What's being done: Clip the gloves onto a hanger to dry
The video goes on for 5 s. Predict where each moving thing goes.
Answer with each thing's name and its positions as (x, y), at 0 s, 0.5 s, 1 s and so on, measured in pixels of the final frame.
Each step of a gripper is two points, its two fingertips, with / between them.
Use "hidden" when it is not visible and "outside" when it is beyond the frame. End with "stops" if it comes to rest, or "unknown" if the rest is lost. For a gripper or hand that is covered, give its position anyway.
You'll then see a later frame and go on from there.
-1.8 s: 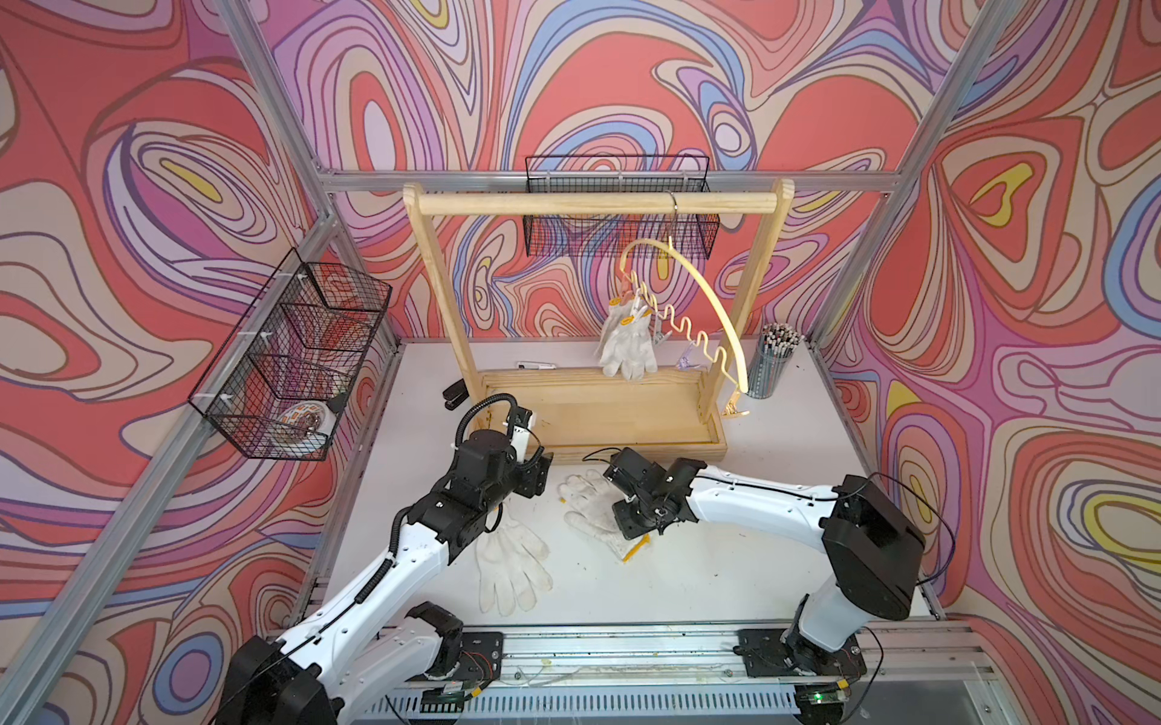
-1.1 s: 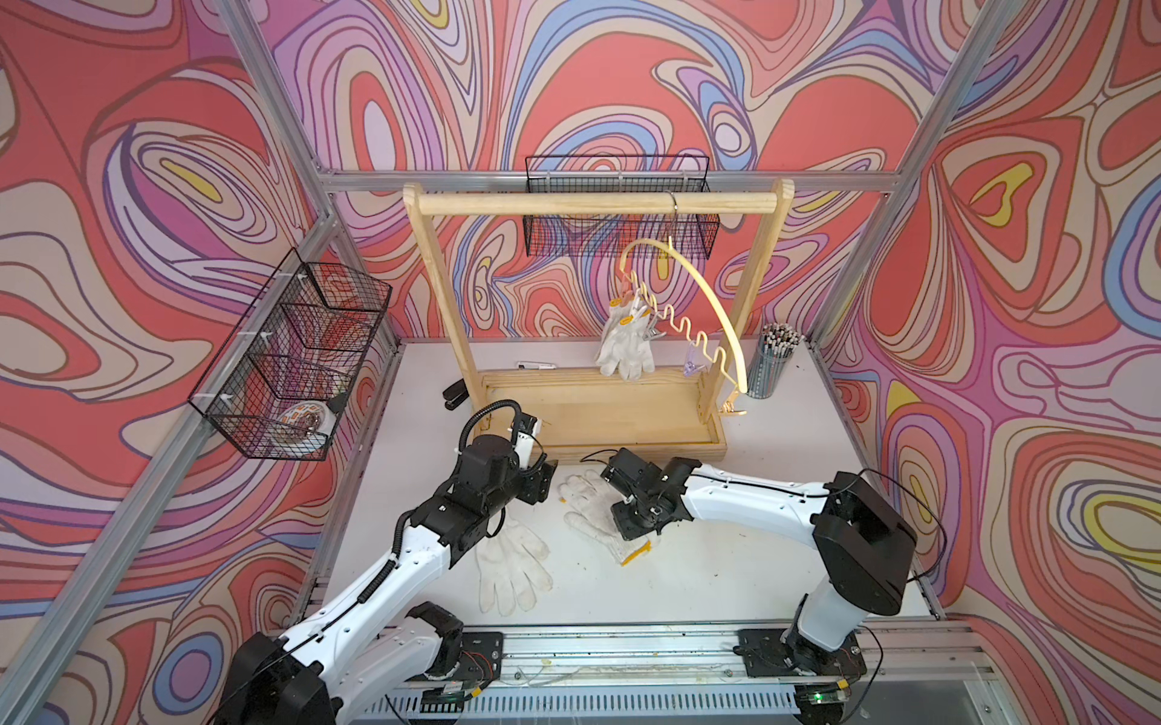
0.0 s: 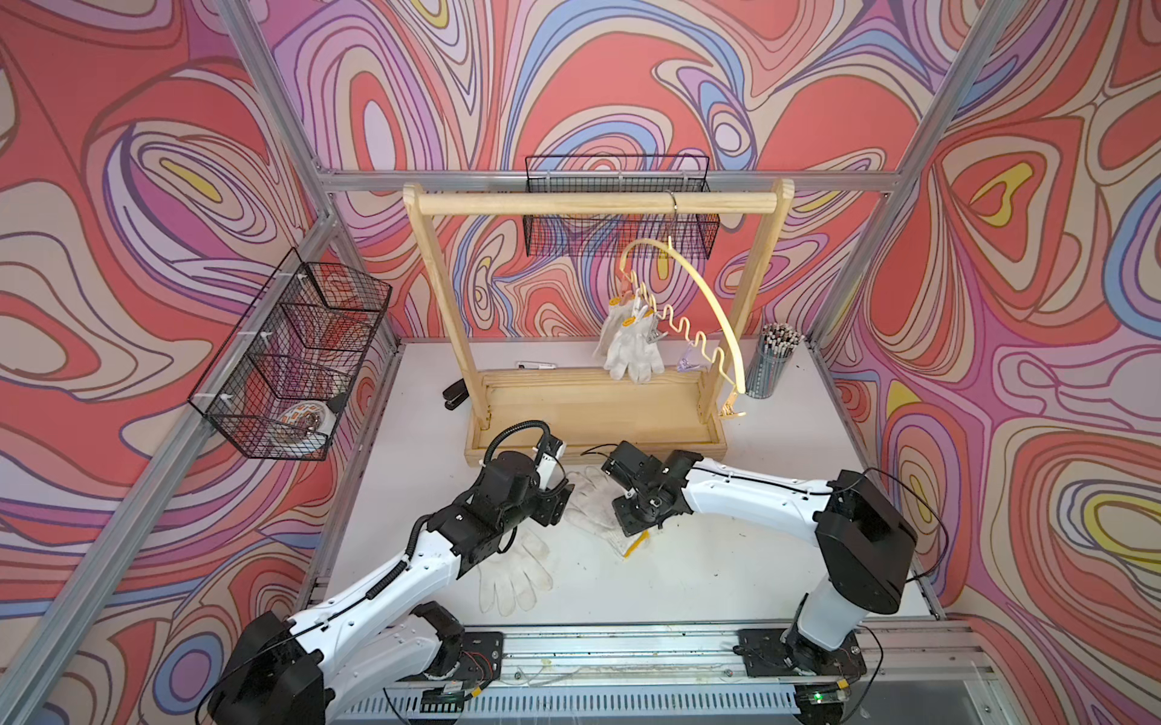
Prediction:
white glove with yellow cuff: (606, 513) (612, 510) (617, 507) (618, 505) (619, 503) (620, 507) (620, 510) (627, 513) (629, 503) stops
robot's left gripper: (542, 468)/(572, 486) (569, 497)/(593, 524) (580, 495)/(601, 529) (603, 484)/(618, 517) (609, 495)/(614, 507) (610, 499)/(611, 501) (608, 479)/(609, 481) (610, 482)/(611, 484) (615, 473)/(615, 475) stops
robot's right gripper: (631, 519)/(632, 519) (629, 504)/(630, 503) (619, 491)/(620, 491) (624, 484)/(625, 484) (626, 480)/(627, 480) (625, 481)/(627, 482) (644, 474)/(660, 474) (654, 479)/(668, 471) (666, 487)/(677, 474) (654, 479)/(664, 460) (643, 480)/(646, 467)

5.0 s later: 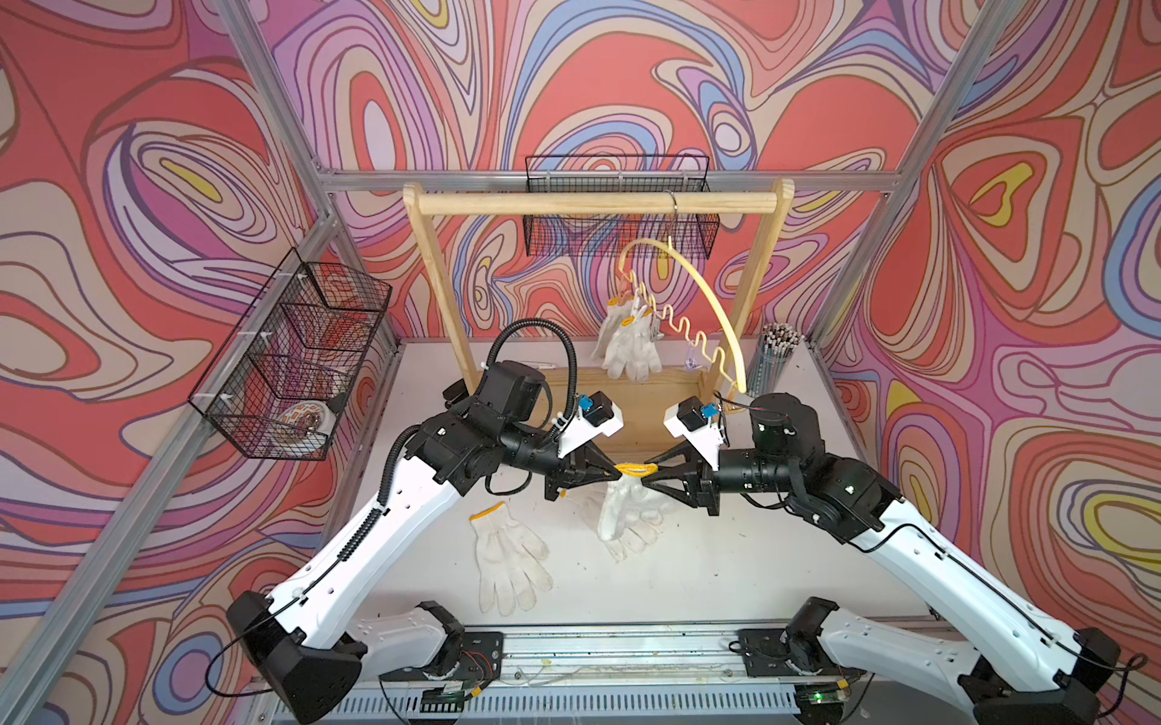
white glove with yellow cuff: (631, 500) (640, 498) (637, 491) (633, 483) (630, 477) (624, 457) (611, 424) (605, 410) (603, 402) (599, 395) (601, 393)
robot's left gripper: (619, 473)/(619, 475) (618, 468)/(620, 482) (620, 448)/(627, 478) (624, 439)/(628, 459) (625, 445)/(627, 454) (629, 441)/(629, 443) (616, 396)/(618, 397) (612, 376)/(613, 378) stops
robot's right gripper: (643, 480)/(646, 467) (647, 474)/(648, 472) (646, 460)/(646, 459) (645, 461)/(645, 459) (645, 455)/(646, 454) (646, 452)/(654, 435) (658, 486)/(680, 471) (662, 482)/(686, 478) (682, 404)/(697, 404) (666, 360)/(680, 354) (658, 351)/(670, 338)

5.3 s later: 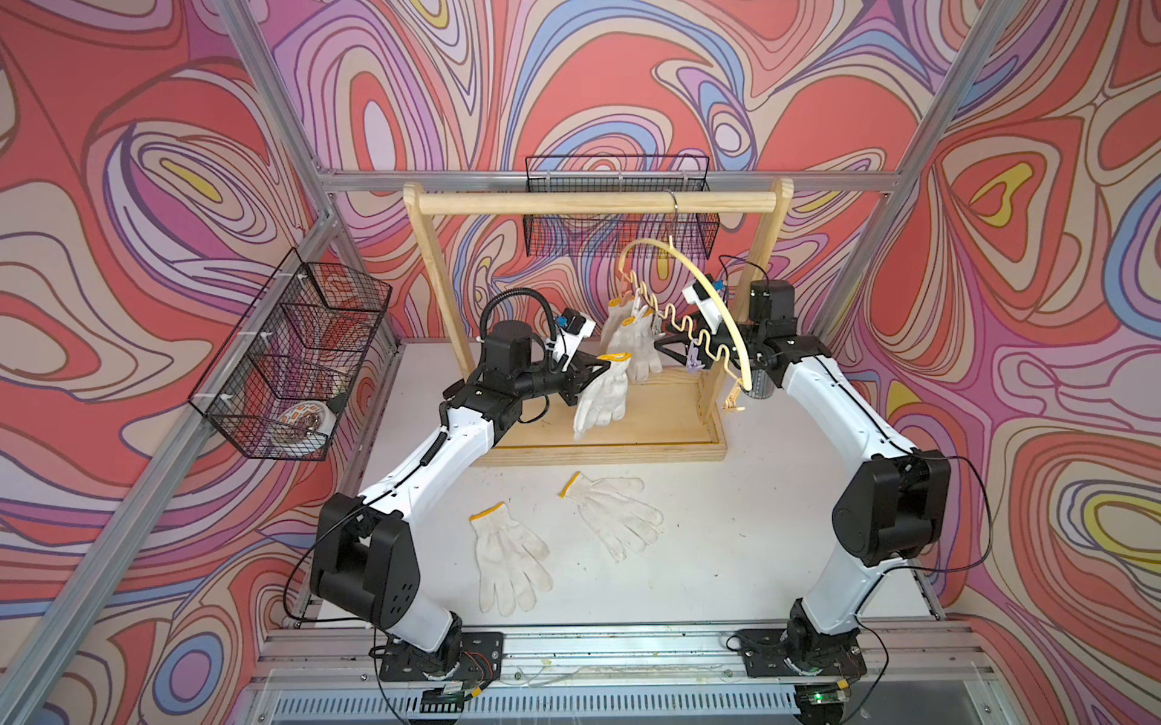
robot's left gripper: (609, 364)/(610, 365) (617, 366)/(618, 367) (620, 367)/(621, 369) (620, 368)/(621, 370) (620, 368)/(621, 370) (621, 369)/(621, 370) (621, 368)/(622, 369) (624, 363)/(625, 364) (627, 357)/(627, 358) (631, 350)/(632, 351) (636, 359)/(637, 360)

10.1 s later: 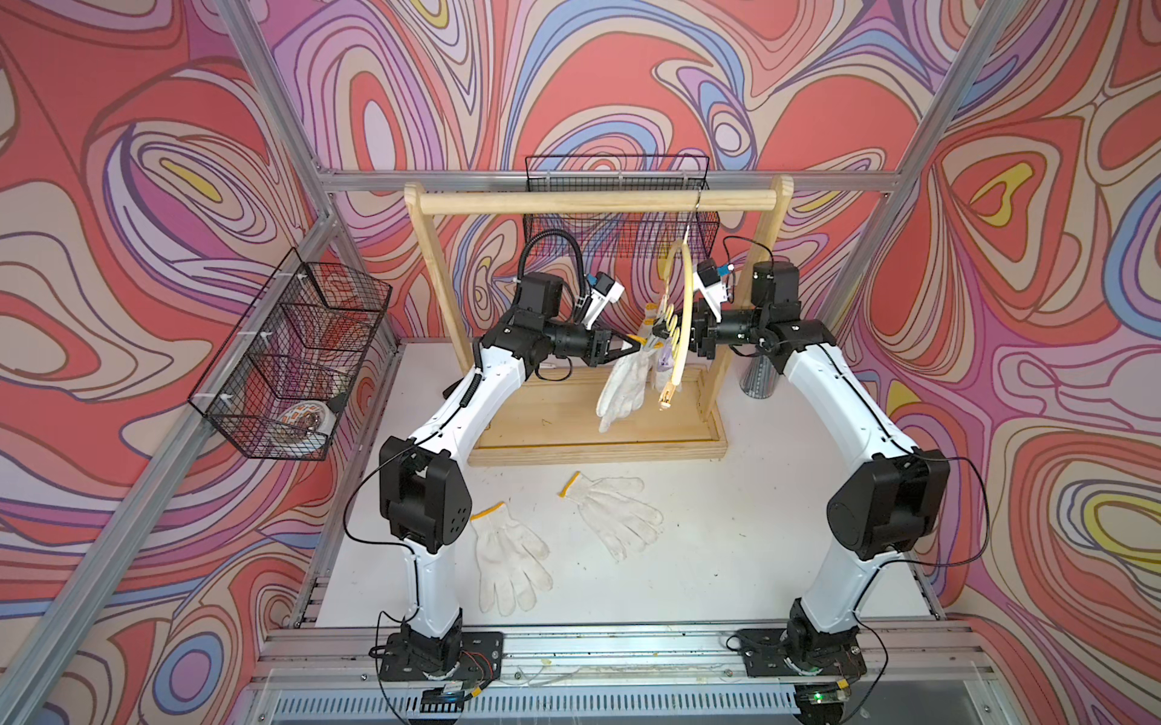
white glove with yellow cuff: (626, 382) (626, 382) (629, 381) (630, 381) (631, 381) (642, 375) (669, 376) (660, 375) (656, 370) (670, 374) (654, 373)
robot's left gripper: (638, 346)/(639, 347) (641, 344)/(641, 345) (641, 344)/(642, 345) (643, 345)/(643, 345) (643, 345)/(643, 345) (636, 341)/(640, 344) (613, 337)/(635, 347) (578, 361)/(607, 370) (566, 386)/(597, 396) (550, 417)/(581, 429) (541, 424)/(573, 435)
robot's right gripper: (653, 330)/(654, 326) (653, 330)/(654, 326) (654, 330)/(655, 326) (654, 331)/(655, 326) (652, 341)/(657, 319) (661, 345)/(675, 319) (673, 363)/(695, 341) (687, 405)/(711, 391) (673, 438)/(694, 432) (643, 497)/(664, 492) (629, 514)/(649, 508)

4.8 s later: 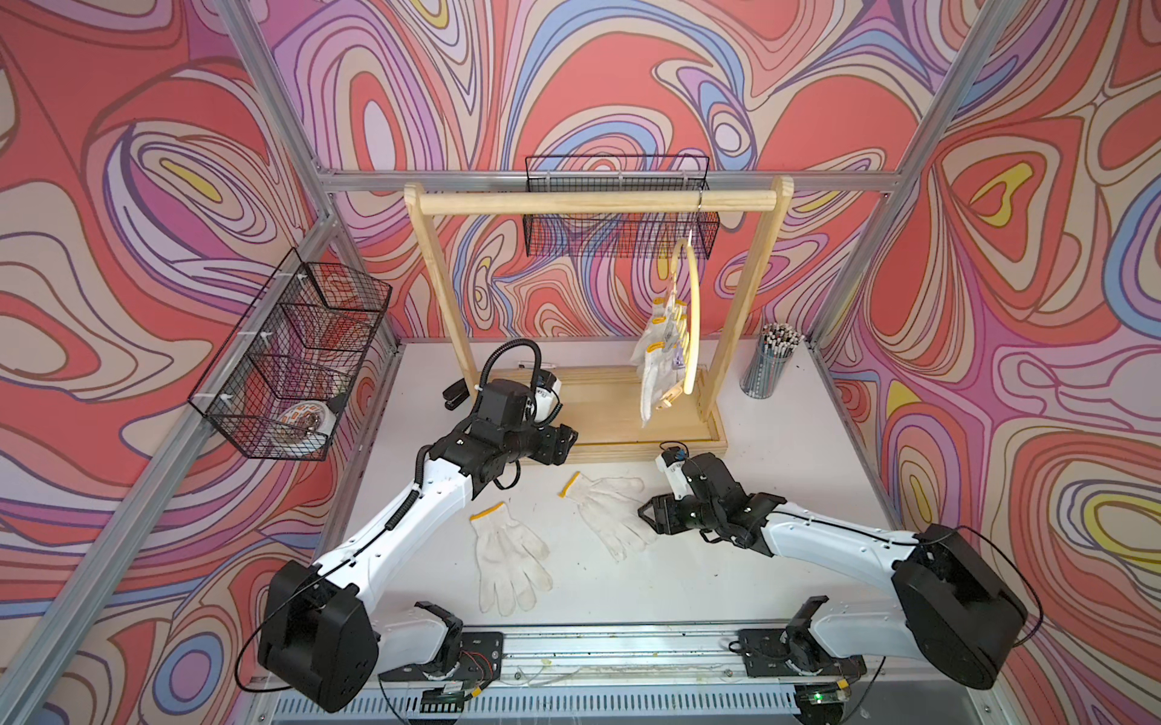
white glove with yellow cuff: (613, 511) (613, 512) (613, 514) (613, 516) (612, 517) (615, 525) (615, 534) (607, 526) (633, 505) (640, 482) (635, 464)
robot's left gripper: (545, 424)/(576, 435) (531, 440)/(563, 448) (503, 443)/(538, 445) (496, 445)/(531, 445) (494, 446)/(529, 446) (493, 448)/(528, 447) (504, 442)/(537, 442) (550, 420)/(571, 431) (585, 404)/(588, 419) (600, 400)/(598, 422) (613, 399)/(609, 426)
robot's right gripper: (639, 512)/(658, 508) (603, 506)/(620, 498) (575, 499)/(590, 488) (576, 505)/(587, 495) (574, 506)/(584, 497) (575, 503)/(578, 500) (591, 523)/(592, 523) (600, 498)/(601, 497) (628, 479)/(628, 478) (641, 455)/(641, 454) (634, 438)/(634, 437)

